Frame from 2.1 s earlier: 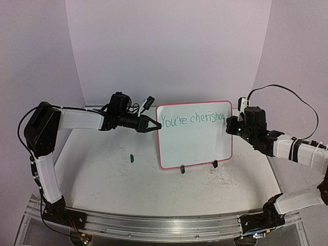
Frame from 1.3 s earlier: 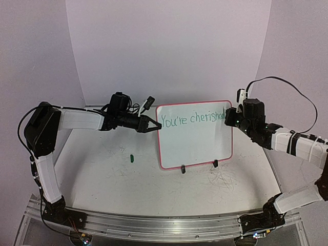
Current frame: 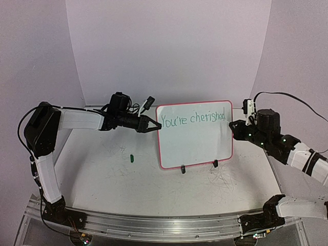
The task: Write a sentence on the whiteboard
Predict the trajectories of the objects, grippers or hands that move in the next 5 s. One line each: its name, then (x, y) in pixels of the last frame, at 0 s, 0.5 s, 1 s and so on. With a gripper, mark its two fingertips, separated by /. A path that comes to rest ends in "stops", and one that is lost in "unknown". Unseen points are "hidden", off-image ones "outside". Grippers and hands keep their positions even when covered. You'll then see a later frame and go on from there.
white marker pen: (233, 126) (203, 142) (186, 152) (181, 147) (177, 143) (173, 140) (173, 142) (174, 147) (176, 147) (176, 146) (173, 146)
right gripper: (229, 125)/(231, 122) (200, 141)/(202, 139) (182, 151)/(184, 149) (178, 147)/(180, 144) (174, 142)/(176, 140) (171, 139)/(172, 136) (171, 141)/(172, 138) (171, 146)/(173, 143) (173, 146)/(175, 143) (173, 145)/(175, 143) (170, 145)/(172, 142)

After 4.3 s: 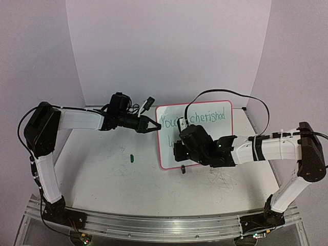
white marker pen: (177, 147) (174, 146) (172, 145) (178, 137) (177, 139) (176, 144) (177, 145) (176, 147) stops
right gripper: (174, 146)/(176, 143) (171, 145)/(173, 142) (170, 144)/(171, 142) (175, 136)/(177, 134) (175, 138)/(176, 136) (174, 143)/(175, 140) (175, 144)/(176, 141) (174, 146)/(175, 144) stops

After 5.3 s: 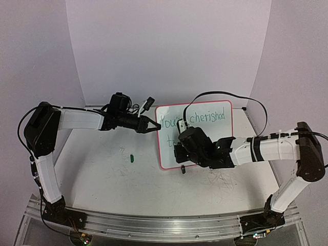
white marker pen: (177, 148) (180, 147) (183, 145) (183, 145) (183, 145) (184, 149) (185, 147) (185, 145) (187, 146) (188, 145) (189, 141)
right gripper: (174, 147)/(176, 145) (177, 146)/(179, 143) (181, 144)/(182, 141) (181, 144)/(182, 141) (181, 144)/(182, 141) (181, 148)/(183, 146) (182, 146)/(184, 144) (183, 144)/(184, 141) (184, 145)/(186, 142) (186, 144)/(187, 142) (187, 140)/(188, 138)

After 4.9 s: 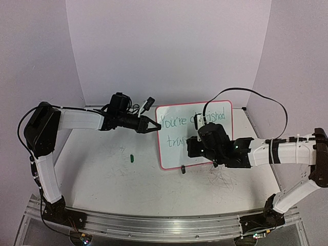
white marker pen: (190, 142) (188, 137) (188, 138) (189, 146) (190, 146) (190, 143) (190, 143) (191, 144) (192, 145) (192, 142) (191, 152)
right gripper: (187, 141)/(189, 139) (185, 136)/(187, 134) (186, 137)/(187, 135) (186, 145)/(188, 142) (188, 145)/(189, 143) (187, 142)/(189, 140) (187, 142)/(189, 139) (188, 143)/(190, 140) (189, 144)/(191, 141) (189, 141)/(191, 138) (188, 151)/(190, 148)

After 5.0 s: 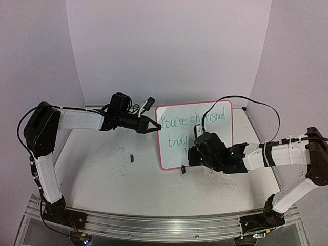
white marker pen: (191, 152) (189, 150) (195, 150) (203, 139) (213, 127) (213, 131) (212, 135) (211, 139) (210, 139) (208, 140) (206, 141)
left gripper: (161, 125)/(161, 128) (161, 125)/(161, 128) (161, 125)/(161, 128) (161, 126)/(161, 129) (161, 128)/(160, 131) (148, 140)/(151, 141) (133, 152)/(141, 151) (128, 157)/(136, 155) (129, 157)/(135, 156) (129, 158)/(134, 157) (128, 159)/(133, 159)
right gripper: (189, 151)/(190, 148) (186, 149)/(187, 147) (192, 149)/(193, 147) (200, 138)/(202, 136) (209, 127)/(211, 124) (209, 130)/(211, 127) (209, 135)/(211, 132) (208, 139)/(210, 135) (207, 139)/(209, 136) (206, 141)/(208, 137) (203, 141)/(206, 138)

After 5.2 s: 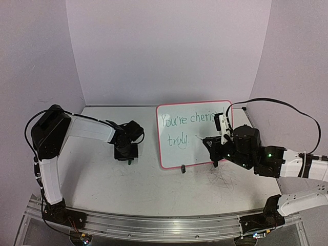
white marker pen: (205, 141) (196, 145) (187, 147) (192, 143) (197, 142) (207, 138) stops
green marker cap: (130, 161) (126, 164) (125, 166) (122, 165) (125, 165) hidden hidden hidden hidden (124, 165) (124, 166)
left gripper: (128, 160)/(133, 159) (124, 163)/(128, 160) (122, 166)/(126, 160) (105, 165)/(125, 149) (109, 166)/(119, 153) (112, 173)/(118, 162) (120, 171)/(125, 164) (124, 170)/(127, 164) stops
right gripper: (202, 141)/(204, 138) (193, 145)/(195, 142) (185, 147)/(187, 144) (190, 144)/(191, 141) (195, 142)/(196, 140) (204, 138)/(206, 136) stops

